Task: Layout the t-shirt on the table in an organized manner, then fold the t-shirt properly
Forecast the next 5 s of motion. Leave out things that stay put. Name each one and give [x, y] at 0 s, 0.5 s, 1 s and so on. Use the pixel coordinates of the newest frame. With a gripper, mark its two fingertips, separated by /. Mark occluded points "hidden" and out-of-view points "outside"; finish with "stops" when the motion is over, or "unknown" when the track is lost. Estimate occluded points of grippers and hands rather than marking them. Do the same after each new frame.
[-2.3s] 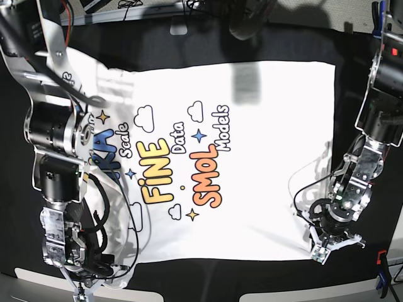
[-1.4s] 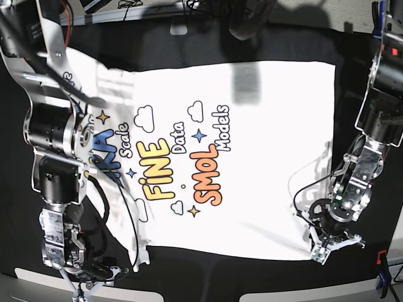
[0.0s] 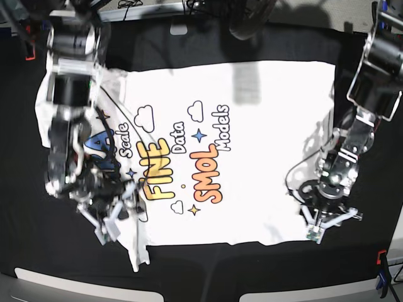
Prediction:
robot's left gripper: [325, 228]/[316, 225] [304, 215]/[294, 211] [304, 213]/[294, 209] stops
robot's right gripper: [138, 213]/[124, 218] [121, 188]/[110, 196] [111, 175]/[96, 186] [103, 187]/[102, 187] [89, 209]/[88, 209] [41, 208]/[40, 208] [41, 200]/[37, 200] [14, 196]/outside [85, 239]/[72, 240] [85, 206]/[74, 210] [85, 200]/[74, 200]

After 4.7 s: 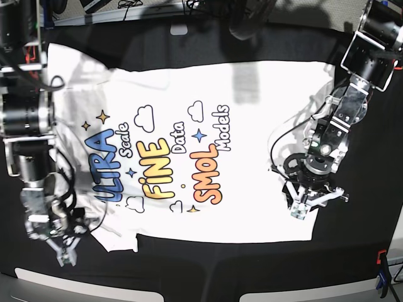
robot's left gripper: [305, 211]/[295, 207] [305, 209]/[296, 205] [290, 227]/[279, 222] [292, 234]/[280, 229] [301, 161]/[290, 156] [291, 127]/[279, 121] [289, 118]/[278, 112] [287, 104]/[276, 98] [287, 104]/[276, 98] [317, 82]/[307, 75] [314, 59]/[310, 50]
robot's right gripper: [80, 221]/[68, 222] [85, 200]/[74, 199] [90, 201]/[79, 200] [91, 256]/[79, 256] [98, 236]/[84, 241] [96, 107]/[84, 117] [62, 35]/[52, 46] [60, 32]/[51, 43] [77, 52]/[70, 64] [70, 58]/[69, 58] [70, 56]/[70, 57]

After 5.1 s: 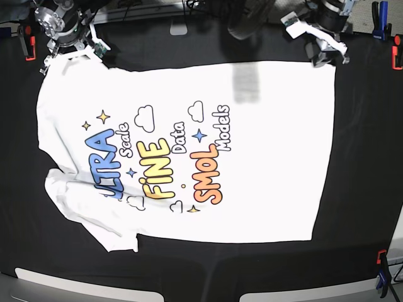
white printed t-shirt: [181, 152] [181, 151] [182, 149] [186, 137] [189, 127] [188, 129] [189, 142] [188, 150] [188, 152] stops
robot's left gripper: [317, 59]/[313, 50] [316, 79]/[313, 72] [322, 71]/[322, 71] [327, 55]/[327, 54] [341, 48]/[341, 48] [340, 73]/[340, 72] [328, 105]/[328, 105] [326, 127]/[326, 127] [321, 123]/[321, 122] [322, 123]/[322, 123] [321, 139]/[320, 139]
robot's right gripper: [70, 57]/[70, 57] [70, 56]/[70, 57] [71, 53]/[70, 54] [78, 29]/[77, 30] [75, 14]/[75, 15] [78, 53]/[78, 53] [75, 101]/[74, 102] [70, 128]/[69, 128] [62, 134]/[61, 134] [59, 138]/[58, 138] [59, 141]/[58, 141]

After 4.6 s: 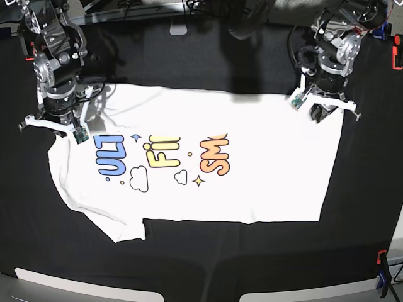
white printed t-shirt: [188, 155] [187, 155] [187, 154] [186, 154] [186, 154] [186, 154] [186, 154] [186, 154] [180, 138] [181, 119] [186, 109]
robot's left gripper: [322, 123]/[322, 123] [320, 140]/[320, 140] [320, 148]/[311, 140] [327, 142]/[318, 135] [316, 102]/[310, 93] [320, 105]/[314, 96] [314, 103]/[314, 103] [314, 103]/[314, 103] [323, 103]/[323, 103] [324, 77]/[324, 77] [326, 43]/[326, 42]
robot's right gripper: [59, 138]/[58, 139] [59, 141]/[58, 142] [67, 140]/[48, 149] [69, 132]/[50, 141] [88, 69]/[70, 82] [89, 67]/[71, 80] [78, 70]/[62, 82] [87, 82]/[76, 96] [74, 60]/[73, 60] [58, 50]/[57, 50] [57, 50]/[56, 51]

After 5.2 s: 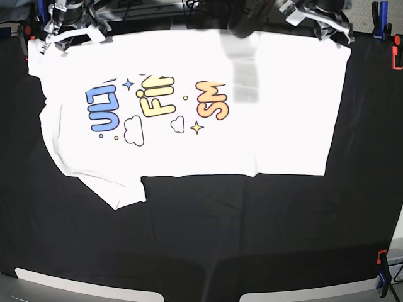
robot's left gripper: [326, 42]/[326, 42] [327, 41]/[326, 41] [353, 39]/[351, 38] [331, 120]/[328, 119] [346, 191]/[339, 190] [353, 174]/[344, 175] [334, 175]/[326, 176] [311, 163]/[304, 164] [316, 162]/[310, 162] [314, 163]/[314, 163] [314, 163]/[314, 163]
robot's right gripper: [58, 50]/[57, 50] [60, 41]/[53, 51] [64, 30]/[54, 42] [66, 95]/[50, 104] [77, 169]/[59, 172] [100, 171]/[84, 173] [101, 170]/[84, 173] [101, 170]/[84, 173] [95, 170]/[78, 173] [78, 191]/[62, 191] [106, 169]/[94, 182]

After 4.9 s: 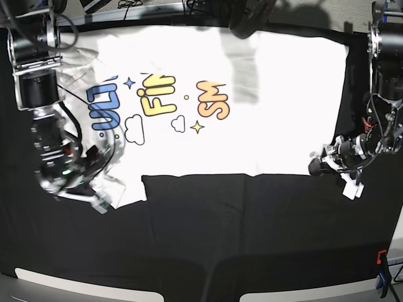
white printed t-shirt: [187, 104] [187, 106] [187, 106] [187, 106] [187, 106] [187, 106] [187, 106] [187, 105] [187, 100] [185, 88] [183, 77]
robot's left gripper: [314, 163]/[314, 163] [314, 163]/[314, 163] [314, 163]/[314, 163] [314, 163]/[314, 163] [314, 163]/[314, 163] [314, 163]/[314, 163] [314, 163]/[314, 163] [310, 171]/[309, 171] [319, 151]/[319, 151] [321, 126]/[320, 125] [321, 102]/[320, 101]
robot's right gripper: [101, 172]/[88, 182] [109, 175]/[98, 188] [117, 180]/[106, 194] [105, 182]/[93, 194] [98, 182]/[89, 191] [108, 189]/[108, 189] [92, 194]/[92, 194] [77, 173]/[77, 173] [55, 135]/[55, 135] [41, 109]/[41, 109] [37, 86]/[37, 86]

